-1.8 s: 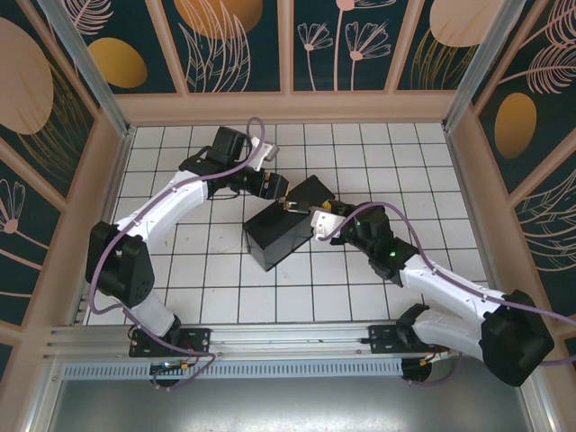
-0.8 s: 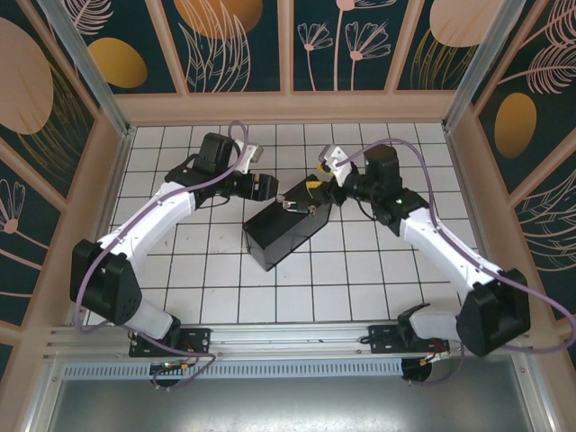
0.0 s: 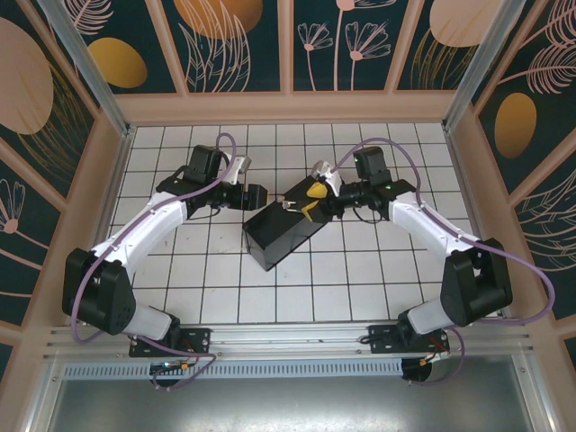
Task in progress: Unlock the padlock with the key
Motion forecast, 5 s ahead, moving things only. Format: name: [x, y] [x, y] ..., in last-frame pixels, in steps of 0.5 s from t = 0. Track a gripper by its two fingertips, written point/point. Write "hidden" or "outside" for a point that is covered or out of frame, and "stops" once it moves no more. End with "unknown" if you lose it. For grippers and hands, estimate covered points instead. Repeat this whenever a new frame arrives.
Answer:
metal box with Starry Night lid: [289, 222] [287, 223] [286, 225] [283, 228] [284, 235] stops
small black padlock: [298, 207] [296, 208] [294, 209] [291, 214] [292, 225] [294, 228] stops
silver keys on ring: [312, 210] [310, 212] [309, 213] hidden hidden hidden [306, 239] [306, 239] [306, 239] [302, 243] [300, 246]
robot's left gripper: [247, 196]/[266, 198] [247, 196]/[266, 198] [248, 193]/[266, 195] [248, 192]/[267, 194] [250, 187]/[268, 189] [254, 179]/[272, 180] [256, 176]/[273, 177] [242, 195]/[263, 195] [231, 215]/[254, 216] [234, 218]/[257, 219] [236, 218]/[258, 218]
robot's right gripper: [303, 211]/[308, 196] [299, 213]/[302, 200] [297, 212]/[299, 205] [295, 219]/[296, 211] [292, 225]/[291, 218] [288, 251]/[286, 234] [304, 205]/[315, 197] [298, 216]/[306, 217] [298, 219]/[308, 220] [293, 228]/[303, 228] [294, 233]/[303, 235]

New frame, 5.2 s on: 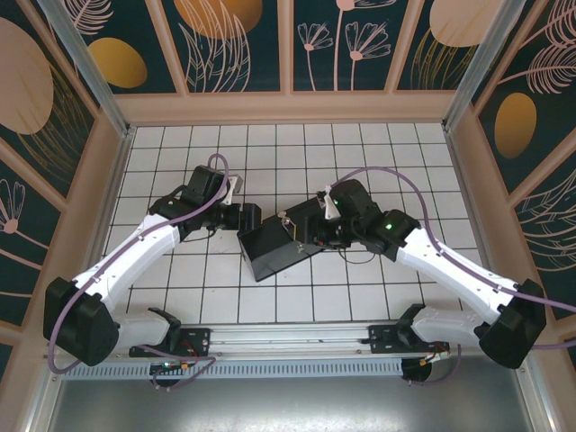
robot's right gripper: [295, 235]/[306, 237] [293, 237]/[303, 240] [291, 234]/[300, 237] [286, 234]/[296, 236] [282, 234]/[292, 233] [265, 224]/[276, 220] [292, 207]/[304, 207] [301, 220]/[314, 221] [298, 225]/[310, 224] [292, 228]/[303, 227] [292, 227]/[305, 226]

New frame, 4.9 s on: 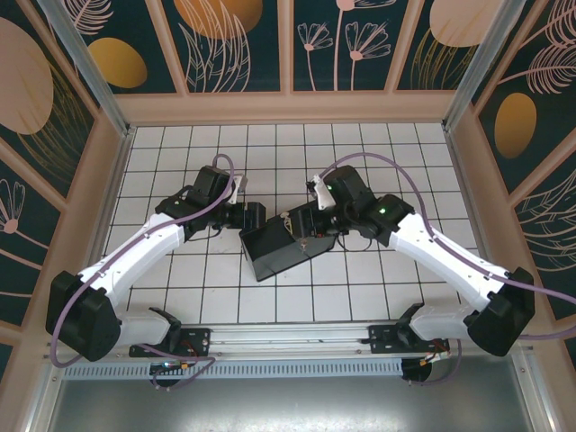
metal box with Starry Night lid: [288, 238] [288, 238] [286, 239] [283, 242] [281, 245] [278, 247] [275, 248] stops
small black padlock: [294, 230] [292, 232] [288, 234] [283, 237] [277, 240] [273, 240] [268, 241] [267, 242] [273, 242] [279, 241] [283, 240]
silver keys on ring: [302, 245] [298, 247] [294, 249] [287, 253] [279, 255] [272, 257] [265, 259] [262, 261] [276, 262] [288, 255] [294, 253]
robot's left gripper: [242, 216]/[263, 216] [241, 216]/[263, 216] [241, 217]/[263, 217] [240, 217]/[262, 217] [240, 217]/[262, 217] [240, 217]/[262, 217] [235, 208]/[260, 209] [226, 216]/[251, 218] [227, 217]/[252, 219] [230, 217]/[254, 219] [235, 218]/[259, 220]
robot's right gripper: [292, 228]/[304, 226] [289, 237]/[302, 233] [287, 241]/[296, 238] [284, 240]/[288, 239] [261, 245]/[271, 243] [249, 240]/[261, 237] [276, 236]/[286, 236] [272, 239]/[280, 237] [277, 238]/[279, 237] [278, 233]/[279, 232] [275, 233]/[276, 231]

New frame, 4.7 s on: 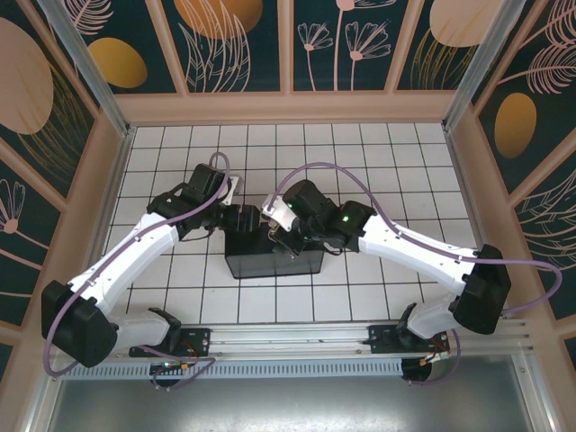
small black padlock: [282, 240] [283, 240] [284, 239] [284, 239] [284, 239] [284, 239] [284, 239] [282, 239] [274, 238] [268, 236] [307, 206]
robot's left gripper: [232, 217]/[256, 219] [237, 218]/[259, 219] [235, 215]/[259, 216] [231, 200]/[255, 200] [225, 199]/[249, 199] [225, 200]/[249, 200] [225, 199]/[249, 199] [224, 207]/[248, 207] [225, 212]/[248, 212] [227, 213]/[249, 213] [223, 185]/[249, 183]
robot's right gripper: [278, 233]/[278, 232] [276, 229]/[277, 219] [277, 233]/[283, 215] [291, 248]/[295, 229] [288, 252]/[289, 232] [286, 254]/[286, 235] [285, 256]/[286, 240] [284, 252]/[283, 240] [277, 249]/[275, 237] [272, 247]/[270, 235] [305, 221]/[308, 209]

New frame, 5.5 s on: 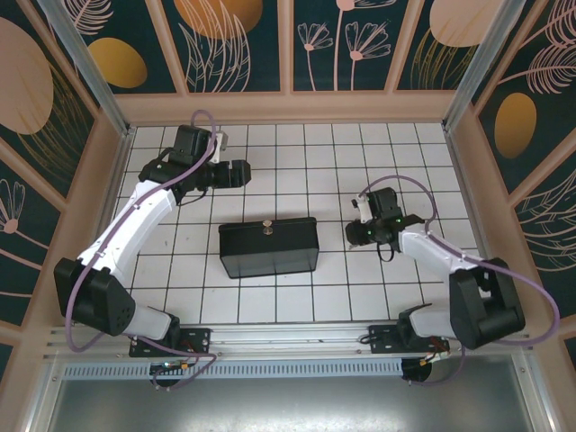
metal box with Starry Night lid: [268, 247] [268, 247] [265, 248] [253, 249] [253, 246] [254, 229] [260, 221] [263, 225] stops
robot's left gripper: [220, 174]/[246, 172] [220, 172]/[245, 171] [244, 170]/[266, 172] [255, 173]/[276, 176] [254, 188]/[274, 191] [258, 198]/[275, 200] [281, 184]/[298, 184] [281, 182]/[301, 179] [178, 182]/[209, 178] [167, 187]/[199, 187] [157, 198]/[189, 194]
robot's right gripper: [350, 232]/[360, 230] [346, 227]/[361, 224] [316, 253]/[320, 252] [300, 287]/[303, 286] [280, 273]/[280, 273] [286, 225]/[286, 225] [283, 213]/[283, 213] [318, 212]/[323, 213] [391, 182]/[419, 192] [390, 198]/[419, 204] [391, 193]/[420, 198]

